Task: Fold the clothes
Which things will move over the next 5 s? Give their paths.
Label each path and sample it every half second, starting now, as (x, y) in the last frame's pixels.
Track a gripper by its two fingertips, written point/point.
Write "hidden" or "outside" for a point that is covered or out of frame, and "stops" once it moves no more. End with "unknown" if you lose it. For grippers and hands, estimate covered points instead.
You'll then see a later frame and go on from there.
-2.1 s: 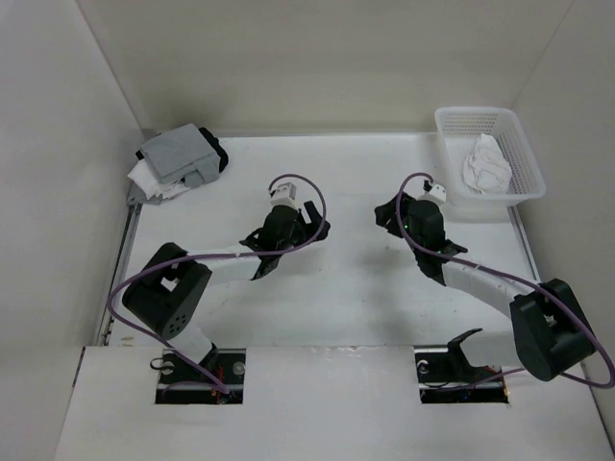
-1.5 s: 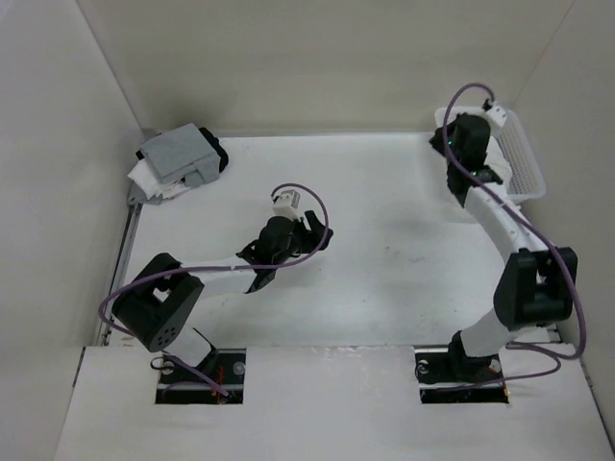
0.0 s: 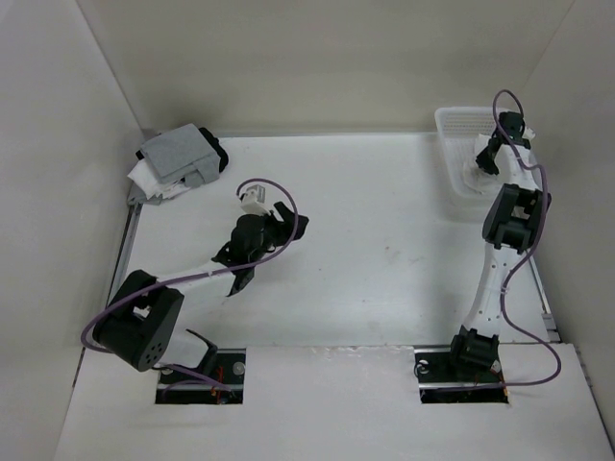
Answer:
white tank top: (485, 166) (482, 168) (445, 119) (328, 250) (305, 290) (304, 293) (306, 287) (311, 276) (316, 264) (319, 259) (321, 259)
robot's left gripper: (288, 222)/(306, 218) (286, 223)/(304, 218) (287, 219)/(303, 214) (245, 209)/(262, 198) (264, 234)/(278, 229) (313, 249)/(330, 255) (312, 259)/(315, 260) (270, 240)/(273, 240) (263, 177)/(266, 176) (231, 257)/(244, 245) (298, 233)/(314, 232)
robot's right gripper: (484, 168)/(486, 170) (482, 166)/(482, 166) (472, 76)/(472, 76) (367, 132)/(368, 132) (355, 234)/(355, 234) (357, 258)/(362, 259) (343, 278)/(355, 280) (321, 283)/(321, 283) (336, 161)/(336, 161) (332, 290)/(347, 284) (348, 266)/(353, 267)

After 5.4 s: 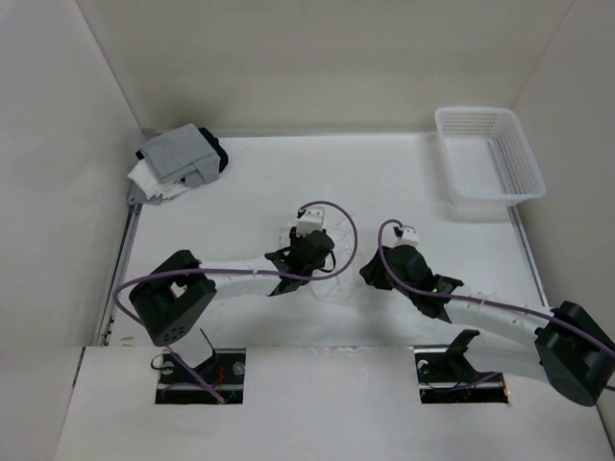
white tank top: (322, 259) (322, 259) (323, 259) (321, 259) (319, 259) (306, 265) (306, 255) (310, 221) (313, 222) (316, 222) (319, 227)
robot's left gripper: (307, 247)/(319, 248) (301, 251)/(313, 250) (309, 251)/(319, 250) (309, 254)/(316, 253) (283, 250)/(286, 249) (247, 274)/(250, 273) (251, 254)/(254, 252) (226, 170)/(228, 169) (238, 112)/(241, 111) (238, 129)/(240, 127) (248, 258)/(250, 257)
robot's right gripper: (361, 270)/(366, 271) (356, 273)/(362, 274) (353, 277)/(359, 277) (354, 269)/(365, 271) (367, 281)/(378, 285) (359, 297)/(368, 301) (355, 283)/(355, 283) (403, 184)/(403, 184) (379, 116)/(379, 116) (387, 144)/(387, 144) (373, 283)/(373, 283)

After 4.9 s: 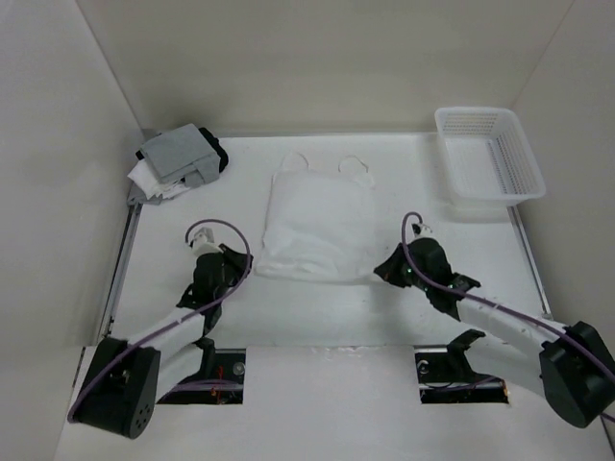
white tank top: (318, 223) (323, 250) (324, 258) (324, 258) (324, 258) (323, 259) (322, 260) (322, 258) (321, 249) (320, 240) (319, 233)
robot's left gripper: (248, 255)/(250, 253) (260, 279)/(264, 277) (255, 295)/(262, 292) (254, 308)/(262, 304) (258, 313)/(267, 309) (260, 316)/(265, 314) (255, 296)/(257, 295) (246, 262)/(248, 261) (257, 209)/(259, 207) (268, 194)/(271, 192) (251, 224)/(260, 218)
robot's right gripper: (375, 268)/(375, 268) (369, 304)/(369, 304) (374, 308)/(374, 308) (374, 307)/(374, 307) (374, 306)/(374, 306) (374, 304)/(374, 304) (380, 310)/(380, 310) (386, 292)/(386, 292) (386, 224)/(386, 224) (382, 208)/(382, 208) (382, 228)/(382, 228)

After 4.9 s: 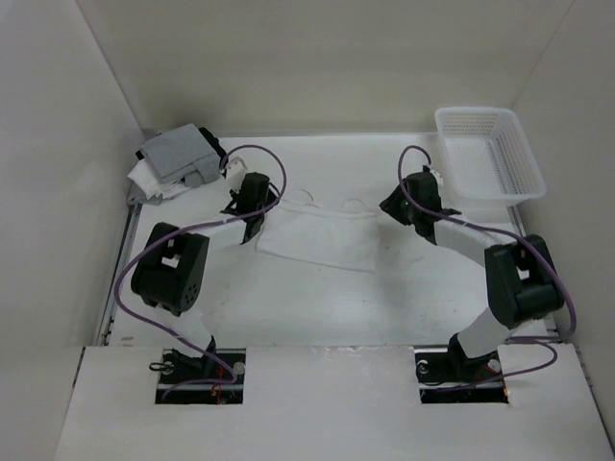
white tank top: (319, 233) (319, 233) (319, 233) (319, 233) (319, 233) (319, 233) (318, 245) (315, 263) (312, 255) (308, 228) (304, 237)
robot's left gripper: (261, 199)/(270, 193) (249, 251)/(260, 244) (255, 250)/(262, 246) (257, 247)/(260, 244) (257, 247)/(259, 245) (257, 237)/(259, 235) (248, 221)/(250, 220) (238, 229)/(240, 228) (244, 221)/(246, 220) (249, 194)/(251, 193) (239, 219)/(241, 217)
robot's right gripper: (382, 204)/(389, 209) (373, 261)/(380, 264) (368, 263)/(374, 267) (369, 266)/(376, 270) (369, 270)/(371, 271) (373, 264)/(373, 264) (386, 252)/(386, 252) (396, 255)/(396, 255) (374, 229)/(374, 229) (370, 200)/(370, 200) (365, 236)/(365, 236)

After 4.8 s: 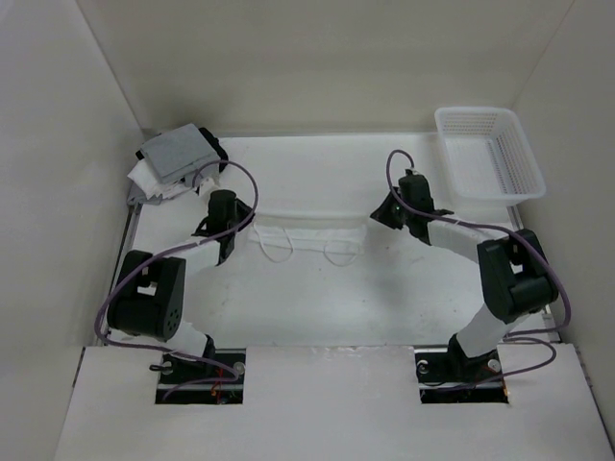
white tank top: (308, 233) (299, 243) (301, 248) (301, 248) (301, 248) (301, 248) (309, 249) (324, 252) (321, 253) (309, 253) (305, 254)
robot's left gripper: (248, 209)/(250, 207) (237, 227)/(238, 225) (231, 255)/(235, 250) (265, 240)/(272, 235) (254, 247)/(260, 243) (248, 256)/(256, 250) (241, 248)/(249, 241) (244, 248)/(254, 241) (248, 246)/(257, 239) (241, 241)/(250, 234) (273, 234)/(284, 228)
robot's right gripper: (371, 215)/(371, 215) (359, 249)/(359, 249) (360, 260)/(367, 262) (359, 251)/(369, 255) (353, 245)/(364, 250) (350, 239)/(355, 242) (361, 247)/(361, 247) (375, 233)/(375, 233) (324, 222)/(324, 222) (282, 239)/(286, 239) (316, 218)/(316, 218)

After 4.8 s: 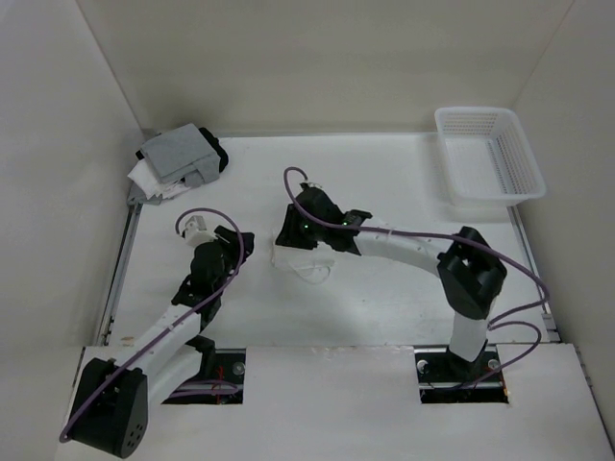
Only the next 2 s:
robot's left gripper: (242, 241)/(251, 233) (288, 233)/(299, 228) (277, 253)/(288, 247) (267, 251)/(281, 243) (222, 254)/(239, 241)
robot's right gripper: (279, 240)/(287, 242) (318, 225)/(318, 225) (327, 235)/(327, 235) (335, 237)/(335, 237) (348, 213)/(363, 216)

